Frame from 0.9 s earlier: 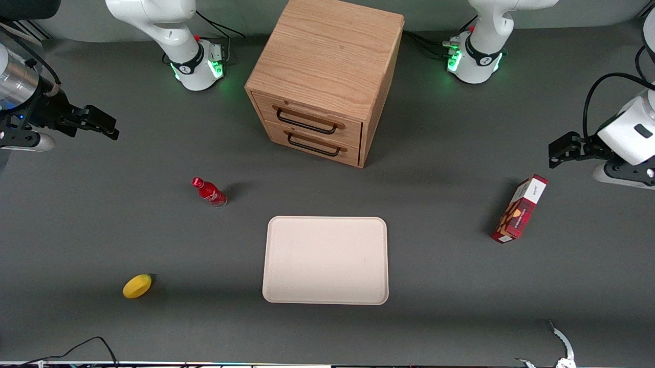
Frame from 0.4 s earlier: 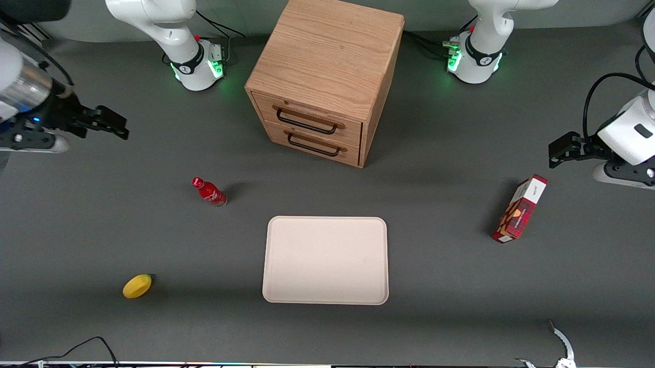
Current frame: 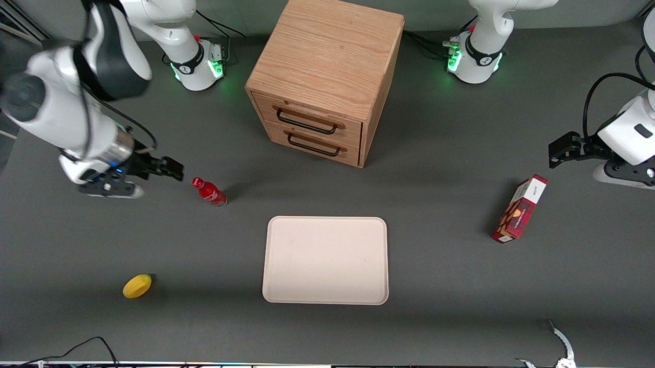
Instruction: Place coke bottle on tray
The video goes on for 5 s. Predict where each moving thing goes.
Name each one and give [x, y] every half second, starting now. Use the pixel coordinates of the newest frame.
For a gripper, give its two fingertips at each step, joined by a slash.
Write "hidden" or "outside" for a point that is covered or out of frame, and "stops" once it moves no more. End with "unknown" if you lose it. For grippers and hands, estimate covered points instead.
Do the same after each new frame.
red coke bottle: [210, 192] [210, 192] [210, 192] [210, 192] [198, 192] [186, 192] [213, 230] [256, 275] [273, 274] stops
gripper: [148, 176]/[180, 177] [185, 191]/[213, 193] [190, 188]/[211, 190] [196, 188]/[205, 188] [193, 186]/[202, 186] [161, 181]/[173, 182] [188, 221]/[200, 222] [241, 271]/[251, 275] [257, 267]/[266, 271] [255, 266]/[268, 272] [216, 257]/[249, 267]

